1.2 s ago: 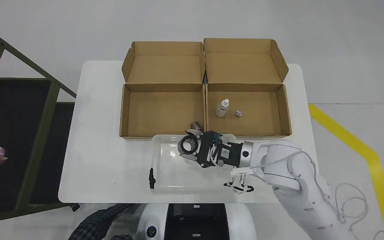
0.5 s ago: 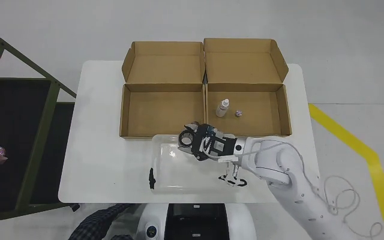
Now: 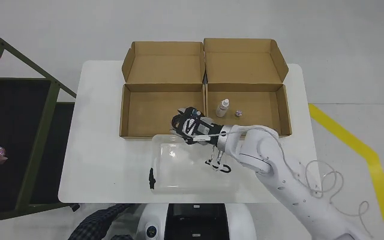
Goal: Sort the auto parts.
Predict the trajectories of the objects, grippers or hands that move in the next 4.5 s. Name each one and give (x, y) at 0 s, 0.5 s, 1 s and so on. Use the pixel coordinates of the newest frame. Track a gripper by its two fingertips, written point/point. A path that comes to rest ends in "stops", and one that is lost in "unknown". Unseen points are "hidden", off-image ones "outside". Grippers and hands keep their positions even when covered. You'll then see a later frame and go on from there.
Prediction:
black cylindrical bushing: (179, 124) hidden hidden hidden hidden hidden hidden hidden (188, 114) (188, 114)
robot's right gripper: (171, 131)/(179, 113) (170, 116)/(179, 102) (174, 114)/(183, 102) (177, 113)/(187, 101) (176, 119)/(190, 101) (173, 115)/(188, 95) (195, 123)/(216, 98) (230, 133)/(264, 105) (258, 142)/(293, 120) (270, 145)/(305, 127)

